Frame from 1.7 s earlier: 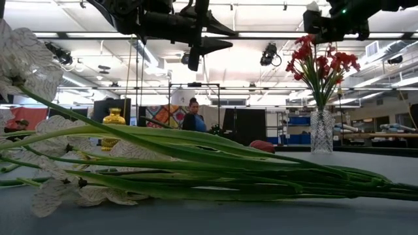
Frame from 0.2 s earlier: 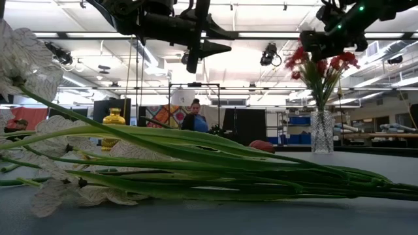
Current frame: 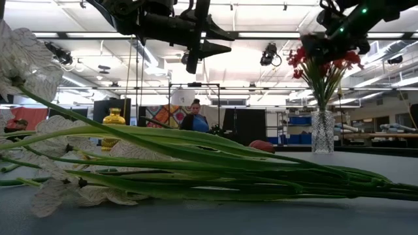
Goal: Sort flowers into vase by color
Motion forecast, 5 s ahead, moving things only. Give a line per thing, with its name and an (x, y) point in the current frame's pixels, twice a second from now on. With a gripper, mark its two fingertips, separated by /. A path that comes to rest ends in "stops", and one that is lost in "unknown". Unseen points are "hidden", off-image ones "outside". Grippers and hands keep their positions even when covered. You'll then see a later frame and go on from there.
white tulip: (312, 69) (315, 79) (318, 84) stops
white tulip: (49, 157) (49, 157) (49, 157) (49, 157) (49, 157) (49, 157) (52, 151) (88, 121) (167, 68) (237, 23) (245, 19)
large white striped flowers with long leaves: (160, 150) (160, 150) (160, 150) (160, 150) (160, 150) (160, 150) (166, 150) (175, 150) stops
robot's left gripper: (231, 49)/(234, 39) (231, 50)/(234, 40) (231, 51)/(234, 42) (201, 63)/(205, 53) (138, 81)/(148, 74) (44, 123)/(62, 121) (32, 153)/(51, 152) (79, 142)/(81, 142) (195, 35)/(196, 34) (243, 0)/outside outside
robot's right gripper: (315, 65)/(315, 65) (314, 81)/(314, 81) (313, 78)/(316, 78) (322, 50)/(328, 54) (315, 2)/(318, 10) outside/(290, 3) outside/(287, 0) (285, 5)/(288, 15) (262, 21)/(264, 32) (239, 7)/(241, 19) outside/(251, 3)

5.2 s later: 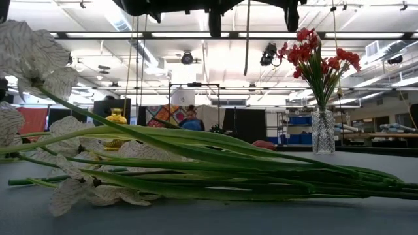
white tulip: (249, 18) (250, 18) (250, 21) (247, 23) (248, 25) (271, 30) (319, 29) (332, 33) (327, 41) (325, 53) (322, 66)
robot's left gripper: outside outside outside outside (251, 1)/outside (242, 18)/(247, 6) (240, 23)/(244, 11) (238, 24)/(243, 13) stops
robot's right gripper: outside outside/(250, 8) (248, 3)/(249, 6) (247, 6)/(247, 10) (244, 13)/(244, 14) (268, 36)/(268, 36) (322, 32)/(322, 32) (328, 36)/(328, 36) (324, 44)/(324, 44) (315, 54)/(315, 54) (317, 71)/(317, 71)

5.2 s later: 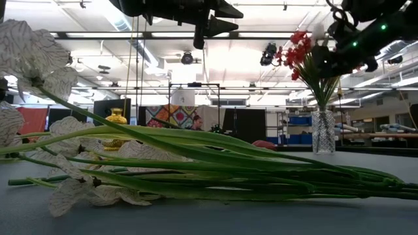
white tulip: (321, 72) (318, 70) (314, 68) (311, 67) (310, 66) stops
bunch of small white flowers: hidden hidden hidden hidden hidden hidden hidden (49, 131) (108, 86) (147, 41) (164, 19)
bunch of small red flowers: (317, 78) (322, 77) (326, 76) (329, 75) stops
robot's left gripper: (238, 26)/(243, 16) (238, 27)/(243, 17) (204, 58)/(210, 48) (155, 82)/(164, 75) (98, 75)/(111, 68) outside outside outside (88, 95)/(90, 94) (167, 43)/(168, 42) (161, 33)/(161, 32)
robot's right gripper: (318, 78)/(318, 78) (316, 85)/(318, 85) (299, 42)/(305, 47) (301, 5)/(306, 13) outside/(311, 6) outside/(306, 7) outside/(304, 7) outside/(307, 4) outside (295, 9)/(294, 13) outside

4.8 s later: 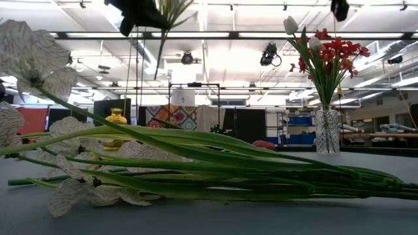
bunch of small white flowers: (168, 16) (160, 20) (158, 17) (153, 29) (147, 40) (137, 49) (129, 58) (122, 81) (119, 85) stops
robot's left gripper: (168, 28)/(169, 27) (160, 30)/(161, 30) (160, 26)/(160, 26) (158, 34)/(158, 33) (149, 54)/(149, 53) (133, 56)/(134, 56) (127, 67)/(127, 67) (120, 89)/(125, 88) (116, 82)/(125, 78) (102, 67)/(109, 60) (126, 52)/(127, 37)

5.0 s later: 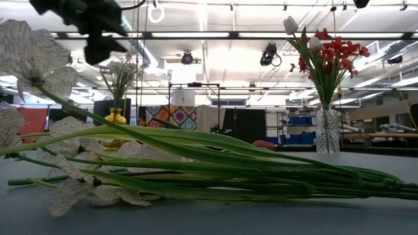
red tulip: (152, 163) (152, 163) (152, 163) (154, 161) (170, 142) (198, 84) (172, 49) (131, 37) (127, 42) (130, 44) (133, 47)
robot's left gripper: (126, 52)/(127, 37) (161, 103)/(164, 90) (197, 122)/(202, 112) (209, 162)/(215, 159) (201, 173)/(202, 173) (218, 94)/(218, 94) (193, 4)/(193, 4) (132, 31)/(132, 31) (124, 31)/(124, 31) (129, 41)/(129, 41) (135, 35)/(135, 35)

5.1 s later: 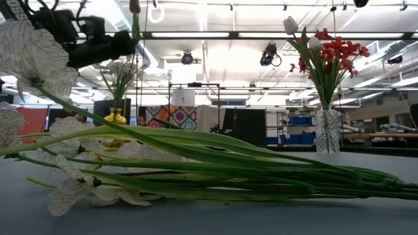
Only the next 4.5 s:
bunch of small white flowers: (119, 85) (119, 85) (118, 85) (117, 86) (115, 86) (114, 87) stops
red tulip: (133, 47) (133, 52) (132, 60) (131, 68) (130, 75) (129, 82) (132, 79) (133, 77) (132, 82) (133, 91)
robot's left gripper: (137, 41)/(137, 41) (136, 47)/(136, 47) (134, 57)/(134, 57) (134, 57)/(134, 57) (135, 72)/(135, 72) (131, 82)/(133, 81) (135, 73)/(137, 71) (132, 74)/(135, 72) (131, 81)/(136, 78) (145, 40)/(148, 38)

